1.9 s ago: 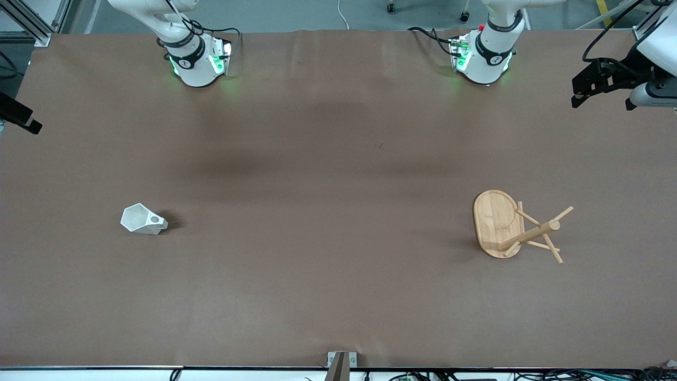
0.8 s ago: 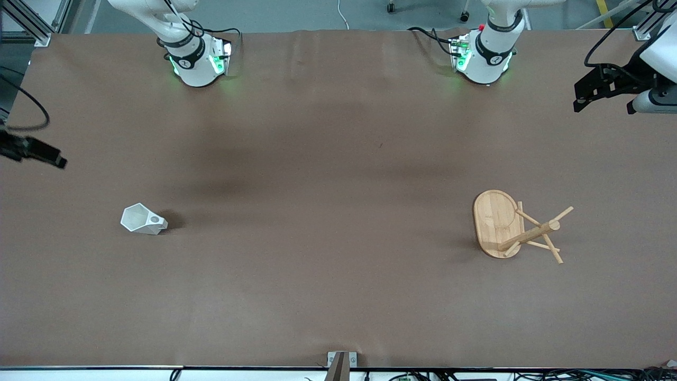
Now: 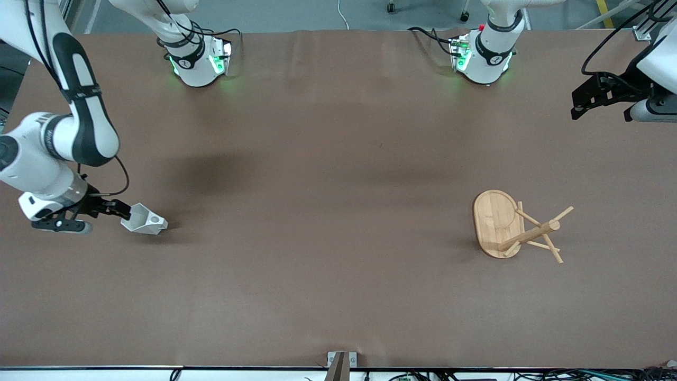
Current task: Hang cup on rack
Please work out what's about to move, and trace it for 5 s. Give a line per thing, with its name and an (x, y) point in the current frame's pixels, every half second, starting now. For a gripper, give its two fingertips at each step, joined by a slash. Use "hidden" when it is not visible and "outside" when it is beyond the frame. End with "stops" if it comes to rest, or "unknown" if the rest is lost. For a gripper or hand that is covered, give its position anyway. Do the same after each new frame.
white faceted cup: (143, 219) (143, 219) (143, 220) (144, 220) (171, 215) (216, 203) (258, 182) (300, 160) (331, 143) stops
robot's left gripper: (575, 116)/(624, 117) (573, 116)/(622, 118) (572, 116)/(621, 118) (567, 118)/(616, 121) (564, 125)/(611, 128) (554, 130)/(601, 136) (520, 124)/(565, 138) (436, 93)/(473, 120) (376, 91)/(406, 122) (353, 103)/(378, 133) (330, 120)/(353, 151)
robot's right gripper: (97, 215)/(126, 217) (116, 220)/(138, 221) (124, 221)/(132, 222) (126, 223)/(128, 223) (129, 224)/(131, 224) (215, 208)/(216, 208) (289, 174)/(290, 173) (319, 156)/(319, 155) (324, 152)/(325, 151) stops

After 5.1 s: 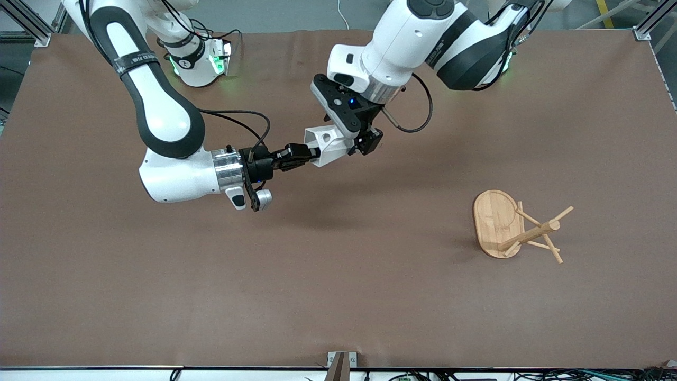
white faceted cup: (331, 143) (330, 146) (328, 148) (327, 151) (340, 165) (371, 185) (402, 189) (432, 194) (454, 192) (470, 200) (480, 206)
robot's left gripper: (328, 121)/(351, 152) (327, 131)/(347, 159) (327, 133)/(345, 158) (327, 136)/(345, 160) (331, 142)/(349, 166) (369, 164)/(394, 182) (397, 164)/(425, 177) (422, 174)/(451, 184) (445, 174)/(472, 182) (461, 182)/(487, 191) (471, 187)/(497, 195)
robot's right gripper: (325, 151)/(326, 150) (324, 154)/(324, 154) (323, 155)/(323, 155) (315, 159)/(319, 155) (243, 195)/(256, 186) (149, 212)/(173, 208) (84, 211)/(120, 205) (39, 159)/(81, 165) outside/(31, 140) outside/(37, 142) outside/(38, 141)

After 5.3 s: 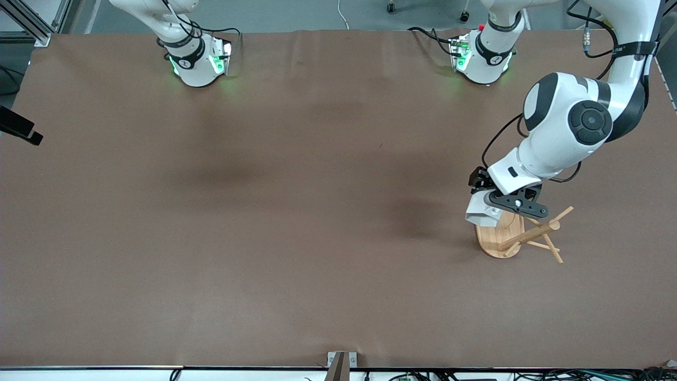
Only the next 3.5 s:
white faceted cup: (484, 208) (495, 216) (504, 222) (509, 224) (516, 232) stops
robot's left gripper: (475, 191)/(501, 199) (485, 199)/(512, 207) (493, 205)/(519, 212) (497, 208)/(524, 214) (496, 207)/(530, 216) (528, 181)/(569, 189) (559, 133)/(607, 140) (564, 124)/(613, 132)

